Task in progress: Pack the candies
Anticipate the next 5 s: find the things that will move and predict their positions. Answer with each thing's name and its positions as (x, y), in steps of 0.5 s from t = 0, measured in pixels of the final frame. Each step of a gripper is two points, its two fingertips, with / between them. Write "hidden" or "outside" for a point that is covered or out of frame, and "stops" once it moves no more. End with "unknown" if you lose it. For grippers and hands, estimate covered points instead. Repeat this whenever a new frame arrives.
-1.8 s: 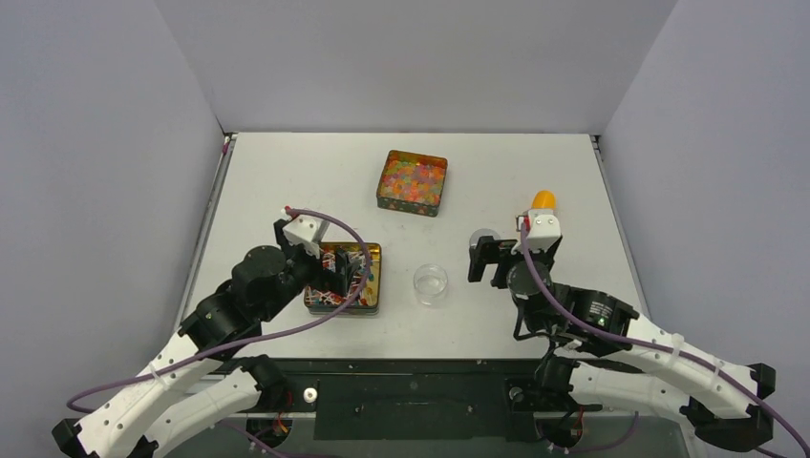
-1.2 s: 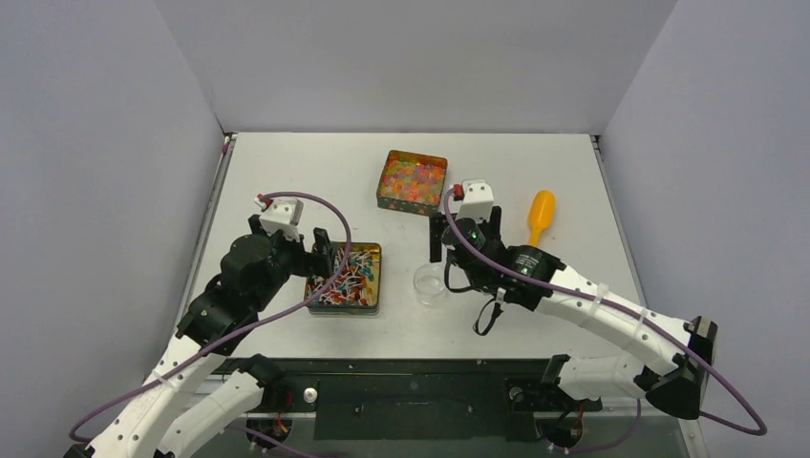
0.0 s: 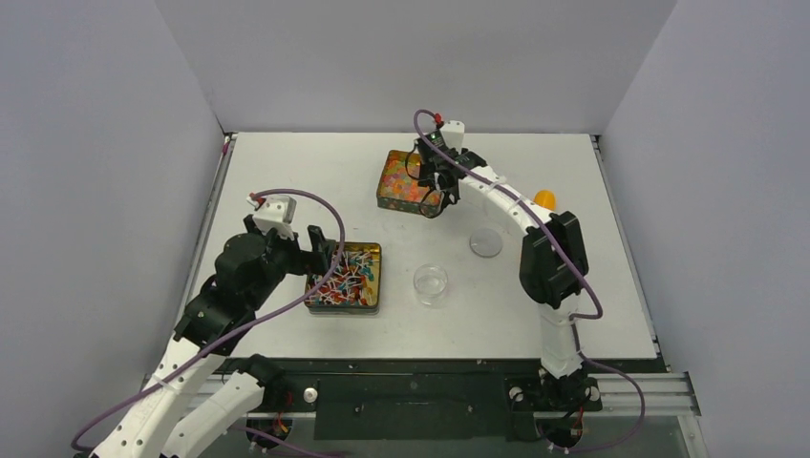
square tin of colorful gummy candies: (413, 182) (413, 182) (413, 182) (413, 183) (416, 189) (425, 204) (425, 225) (425, 235) stops
robot's left gripper: (296, 233)/(335, 241) (305, 252)/(340, 260) (302, 255)/(337, 264) (300, 255)/(335, 262) (299, 254)/(335, 261) (299, 254)/(334, 261) (298, 254)/(333, 261) (298, 254)/(333, 261) (293, 255)/(329, 260) (282, 255)/(319, 258) (278, 254)/(315, 257)
robot's right gripper: (431, 179)/(448, 182) (435, 178)/(448, 181) (441, 185)/(449, 187) (442, 186)/(444, 187) (444, 189)/(444, 189) (455, 206)/(455, 206) (458, 223)/(458, 223) (454, 231)/(457, 230) (432, 231)/(443, 229) (387, 261)/(400, 259) (369, 280)/(380, 279)

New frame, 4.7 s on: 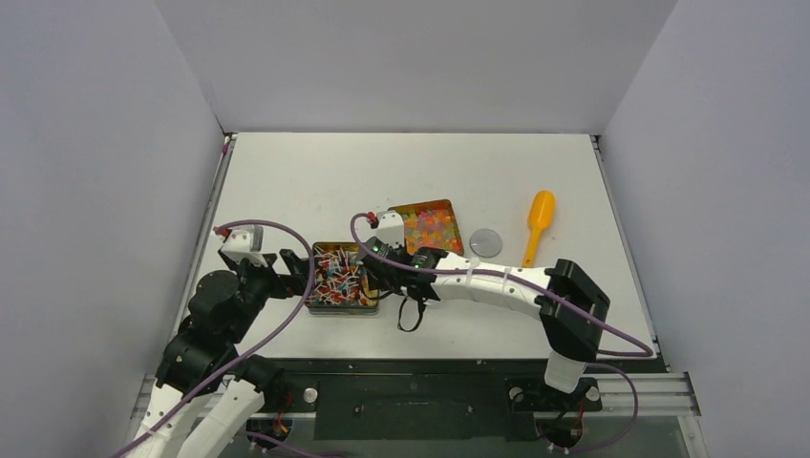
square tin of lollipops: (344, 277) (344, 278) (344, 278) (345, 277) (353, 267) (357, 257) stops
robot's right gripper: (374, 275)/(386, 273) (368, 277)/(376, 277) (377, 275)/(382, 275) (381, 274)/(381, 274) (389, 259)/(389, 259) (386, 245)/(386, 245) (385, 241)/(386, 241) (402, 237)/(407, 236) (462, 229)/(480, 231) (515, 230)/(544, 240) (531, 240)/(560, 250)

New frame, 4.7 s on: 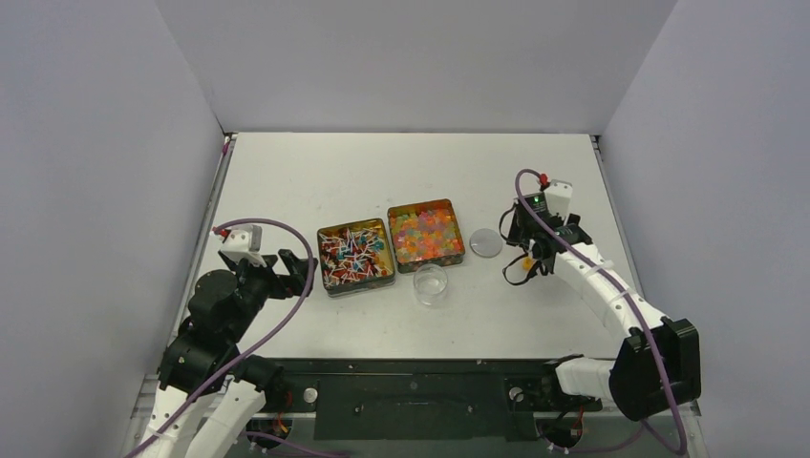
orange plastic scoop: (538, 226) (538, 226) (538, 226) (536, 226) (529, 221) (510, 214) (460, 248) (419, 283) (398, 307) (394, 310) (391, 313)
robot's left gripper: (280, 256)/(316, 259) (286, 257)/(322, 259) (288, 259)/(323, 263) (288, 259)/(323, 263) (288, 260)/(323, 263) (295, 261)/(329, 265) (318, 269)/(348, 275) (334, 273)/(357, 281) (341, 290)/(359, 297) (347, 294)/(358, 298) (353, 300)/(355, 301)
robot's right gripper: (524, 238)/(553, 247) (527, 240)/(555, 250) (526, 235)/(546, 242) (529, 240)/(536, 243) (527, 236)/(533, 238) (505, 227)/(511, 227) (463, 257)/(469, 255) (436, 307)/(441, 301) (414, 322)/(418, 316) (409, 323)/(412, 316) (407, 327)/(411, 320)

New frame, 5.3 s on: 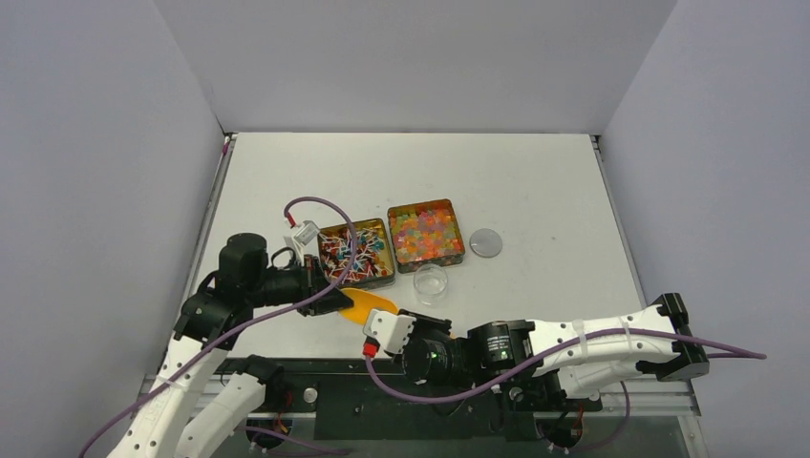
orange plastic scoop: (390, 315) (390, 319) (394, 320) (395, 320) (395, 321) (396, 321) (397, 319) (408, 304) (420, 275) (415, 262) (396, 257)
robot's left gripper: (354, 303)/(354, 303) (356, 307)/(356, 307) (359, 307)/(359, 307) (360, 307)/(360, 307) (361, 308)/(361, 308) (362, 308)/(362, 308) (361, 307)/(364, 308) (354, 292)/(366, 296) (326, 269)/(354, 270) (302, 261)/(336, 254) (281, 261)/(316, 251)
robot's right gripper: (407, 329)/(410, 322) (403, 337)/(412, 318) (413, 333)/(425, 312) (408, 330)/(418, 312) (402, 332)/(409, 316) (402, 329)/(405, 322) (403, 330)/(406, 322) (418, 310)/(422, 303) (431, 283)/(435, 277) (424, 270)/(428, 264) (398, 259)/(402, 253)

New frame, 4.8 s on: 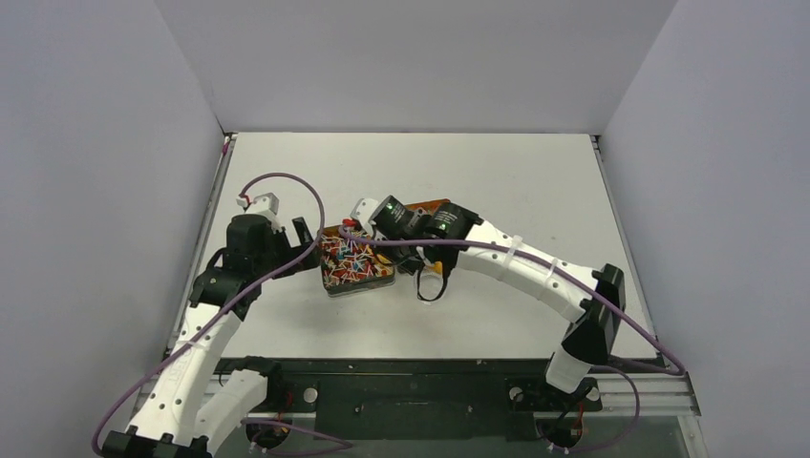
orange plastic scoop: (401, 258) (386, 254) (382, 254) (378, 258) (371, 260) (366, 261) (363, 259) (363, 261) (366, 261) (371, 259) (372, 260)
robot's left gripper: (287, 260)/(321, 252) (260, 265)/(297, 251) (236, 273)/(272, 251) stops
robot's right gripper: (404, 261)/(408, 255) (393, 263)/(396, 258) (395, 266)/(399, 261) (389, 269)/(393, 264) (382, 271)/(385, 266) (370, 270)/(374, 265) (358, 262)/(362, 258) (359, 263)/(363, 260) (367, 265)/(371, 261) (372, 266)/(376, 263) (373, 267)/(377, 263)

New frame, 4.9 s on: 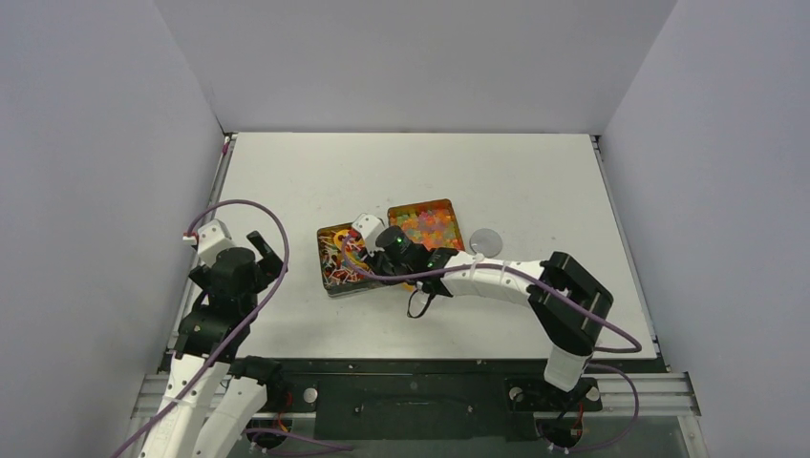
orange plastic scoop: (372, 259) (372, 263) (388, 267) (423, 271) (458, 295) (459, 303) (459, 309) (462, 308) (461, 306) (460, 303) (448, 290)
robot's left gripper: (238, 276)/(273, 254) (240, 274)/(275, 254) (245, 272)/(280, 253) (248, 271)/(283, 253) (251, 270)/(287, 254) (255, 269)/(291, 254) (259, 268)/(295, 255) stops
robot's right gripper: (373, 267)/(377, 262) (380, 275)/(384, 270) (401, 278)/(405, 274) (433, 288)/(439, 283) (458, 303)/(464, 300) (461, 311)/(466, 308) (459, 316)/(465, 314) (461, 316)/(467, 314) (460, 314)/(466, 311) (461, 312)/(467, 310) (463, 303)/(468, 302)

